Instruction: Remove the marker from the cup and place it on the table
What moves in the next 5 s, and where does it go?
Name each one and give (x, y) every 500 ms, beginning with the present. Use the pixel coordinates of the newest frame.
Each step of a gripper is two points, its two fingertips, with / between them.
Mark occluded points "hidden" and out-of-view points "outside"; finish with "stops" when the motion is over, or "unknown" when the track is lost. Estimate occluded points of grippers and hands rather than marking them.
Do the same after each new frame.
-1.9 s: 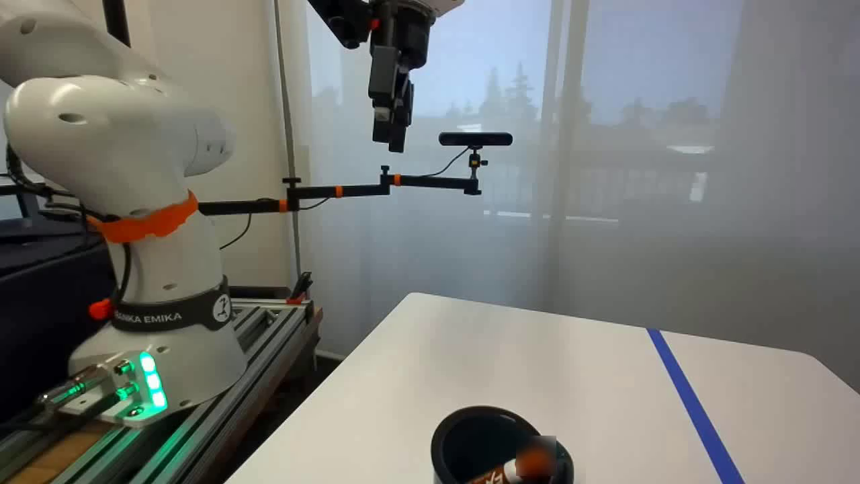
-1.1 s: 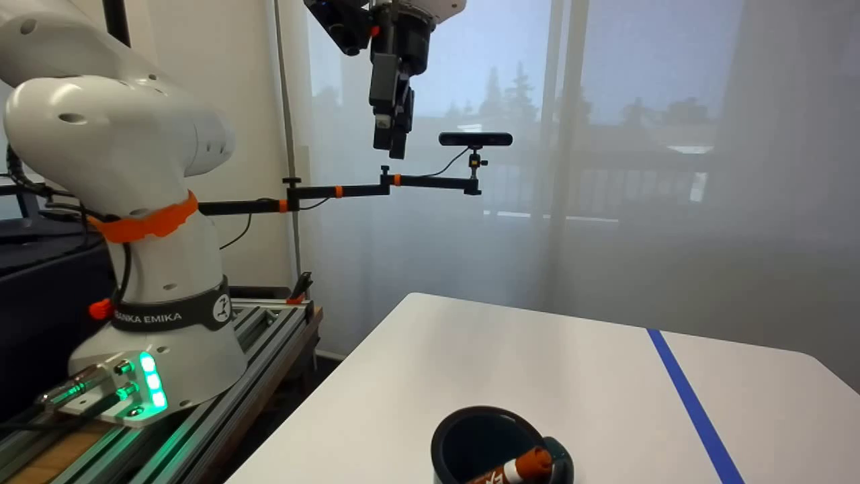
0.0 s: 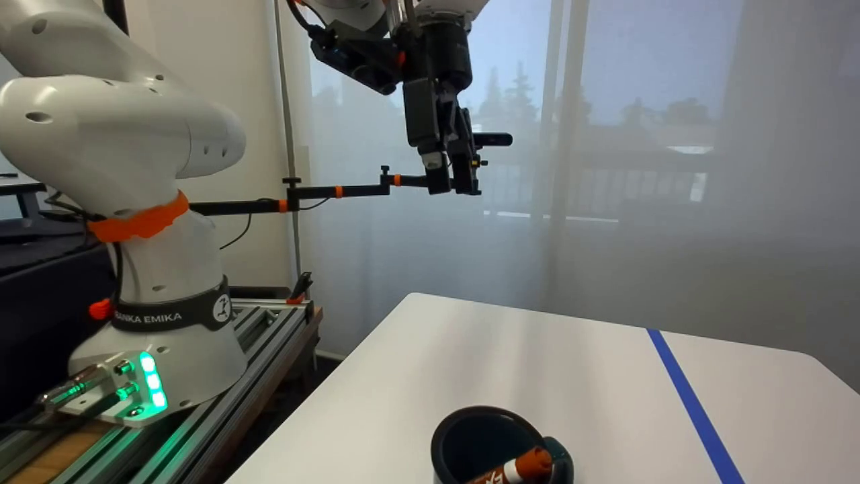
gripper: (441, 194)/(464, 194) (468, 228)/(500, 217) (483, 294)/(519, 268) (487, 350)/(520, 313) (504, 402)/(525, 355) (490, 451)/(512, 402) (486, 461)/(505, 423) (482, 467)/(498, 436) (478, 475)/(497, 440) (476, 479)/(496, 444) (485, 478)/(504, 442)

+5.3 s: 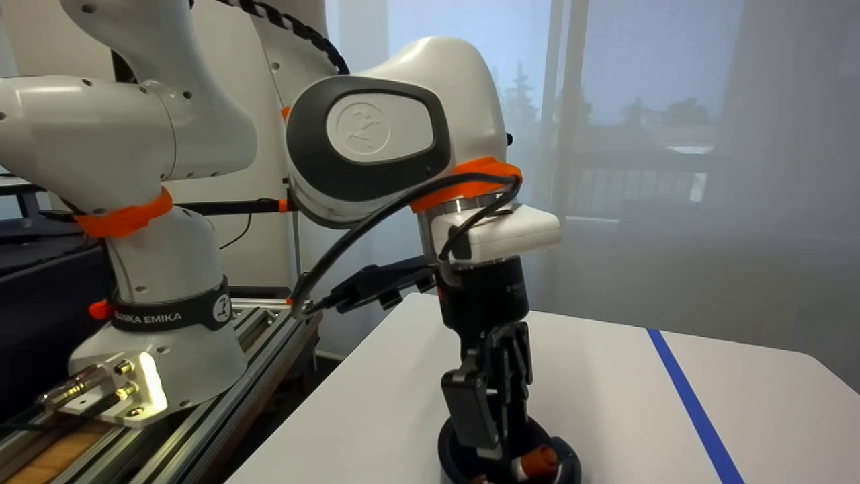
brown Expo marker: (512, 472) (516, 463) (517, 452) (514, 401) (551, 327) (554, 340) (557, 354) (561, 370) (571, 397) (580, 429) (589, 463)
gripper: (502, 480)/(519, 441) (528, 478)/(533, 464) (529, 468)/(533, 454) (534, 407)/(538, 396) (568, 325)/(569, 318) (536, 305)/(536, 301) (555, 336)/(554, 331) (578, 374)/(577, 369) (591, 390)/(587, 373) (602, 373)/(597, 348) (580, 319)/(585, 303)

